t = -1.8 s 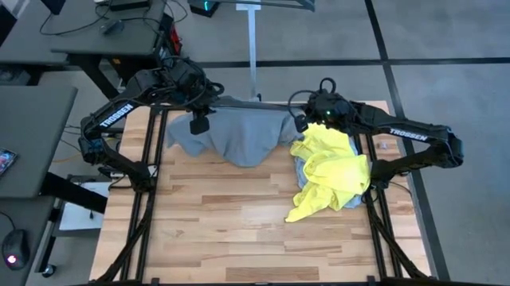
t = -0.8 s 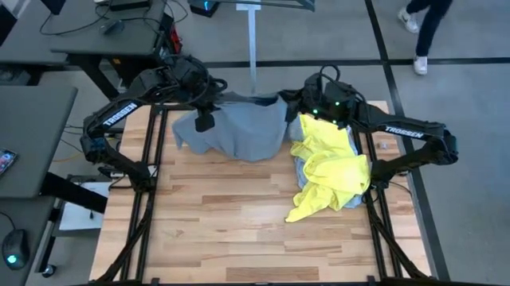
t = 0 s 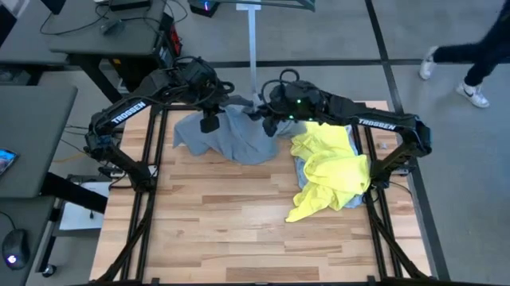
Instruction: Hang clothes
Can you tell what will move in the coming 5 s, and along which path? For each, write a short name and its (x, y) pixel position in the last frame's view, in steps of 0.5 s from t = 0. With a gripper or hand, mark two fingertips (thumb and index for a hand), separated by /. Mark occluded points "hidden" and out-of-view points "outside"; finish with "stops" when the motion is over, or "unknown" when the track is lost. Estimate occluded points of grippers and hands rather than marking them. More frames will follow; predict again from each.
gray t-shirt: (237, 132) (236, 133) (237, 133) (241, 132) (245, 132) (248, 130) (250, 127) stops
dark gray hanger: (234, 106) (234, 109) (235, 110) (236, 108) (237, 106) (238, 104) (239, 99) (240, 97) stops
robot's left gripper: (224, 109)/(224, 111) (224, 112)/(224, 113) (224, 114)/(224, 116) (220, 115)/(220, 121) (212, 120)/(214, 125) (220, 112)/(221, 117) (225, 102)/(227, 108) (226, 98)/(228, 103) (220, 101)/(221, 107) (202, 96)/(205, 102) (210, 104)/(212, 109)
robot's right gripper: (257, 111)/(259, 108) (286, 118)/(289, 107) (273, 122)/(273, 117) (272, 117)/(272, 116) (276, 112)/(276, 110) (277, 107)/(277, 105) (277, 106)/(277, 104) (275, 105)/(275, 104) (275, 101)/(275, 99) stops

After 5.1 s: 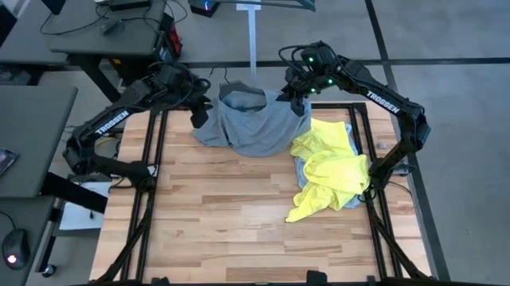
gray t-shirt: (253, 124) (257, 121) (260, 118) (261, 117) (258, 115) (242, 99) (239, 87) (236, 75) (236, 81) (237, 99) (244, 105)
dark gray hanger: (241, 94) (244, 90) (246, 87) (248, 83) (249, 76) (248, 56) (243, 39) (239, 23) (241, 30) (247, 54) (245, 58)
robot's left gripper: (210, 101)/(213, 106) (219, 109)/(221, 114) (220, 118)/(221, 120) (216, 104)/(218, 107) (212, 96)/(213, 98) (204, 72)/(205, 73) (201, 53)/(201, 55) (191, 45)/(192, 46) (192, 38)/(193, 40) (202, 67)/(202, 68) (206, 82)/(206, 83)
robot's right gripper: (276, 98)/(276, 97) (277, 96)/(277, 94) (285, 88)/(285, 86) (284, 85)/(284, 84) (282, 87)/(283, 82) (290, 70)/(293, 62) (297, 65)/(300, 57) (297, 67)/(300, 58) (303, 59)/(306, 50) (318, 47)/(322, 37) (307, 91)/(307, 83)

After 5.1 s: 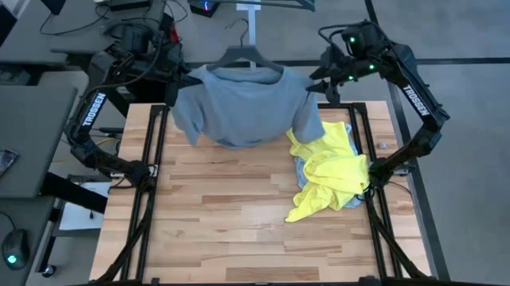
gray t-shirt: (245, 106) (244, 105) (243, 108) (242, 123) (242, 139) (241, 148) stops
dark gray hanger: (244, 57) (244, 56) (243, 64) (242, 104) (240, 145) (239, 171) (238, 174) stops
human hand: outside outside outside outside outside outside outside outside outside (361, 231)/(371, 219) (351, 212)/(363, 200)
robot's left gripper: (204, 81)/(204, 82) (204, 79)/(204, 80) (202, 87)/(202, 87) (201, 122)/(201, 123) (208, 154)/(208, 155) (212, 156)/(213, 166) (215, 131)/(220, 138) (224, 130)/(227, 137) (223, 99)/(225, 106) (216, 86)/(220, 92) (214, 85)/(219, 90)
robot's right gripper: (306, 89)/(306, 81) (296, 88)/(296, 80) (301, 91)/(302, 85) (310, 89)/(311, 83) (308, 89)/(308, 83) (308, 90)/(308, 83) (299, 98)/(299, 92) (291, 97)/(293, 92) (281, 32)/(285, 26) (295, 3)/outside (290, 3)/outside

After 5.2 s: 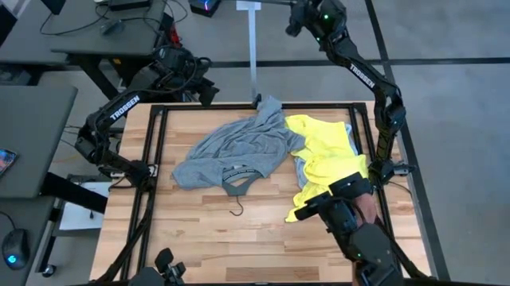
dark gray hanger: (257, 0) (253, 0) (251, 0) (254, 1) (256, 1) (255, 1) (252, 0) (254, 0) hidden hidden (240, 2)
human hand: (347, 205)/(360, 193) (352, 207)/(366, 193) (363, 217)/(375, 205) (365, 232)/(379, 218) (335, 227)/(347, 209) (315, 215)/(329, 198) (310, 212)/(325, 194) (304, 209)/(321, 195) (301, 210)/(319, 197) (299, 212)/(316, 198) (294, 223)/(308, 207)
robot's right gripper: (291, 2)/outside outside outside (314, 22)/(320, 19) (301, 19)/(308, 15) (294, 8)/(298, 5) (293, 2)/outside outside outside outside outside

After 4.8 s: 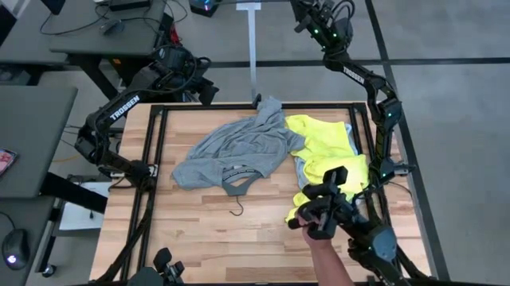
dark gray hanger: (247, 0) (231, 10) (223, 35) (210, 107) (221, 141) (221, 146) stops
human hand: (297, 214)/(314, 200) (290, 238)/(302, 221) (290, 269)/(300, 253) outside outside outside (302, 255)/(315, 239) (267, 216)/(283, 201) (266, 203)/(281, 189) (266, 199)/(279, 188) (266, 199)/(277, 189)
robot's left gripper: (214, 84)/(218, 90) (213, 84)/(218, 89) (198, 74)/(204, 80) (191, 79)/(197, 86) (194, 88)/(199, 95) (195, 86)/(200, 94) (201, 80)/(206, 88) (200, 69)/(206, 74) stops
robot's right gripper: outside (277, 6)/(278, 6) (262, 28)/(263, 28) (246, 88)/(246, 89) (252, 127)/(254, 128) (262, 107)/(264, 105) (282, 22)/(284, 23) (271, 2)/(271, 2) outside outside outside

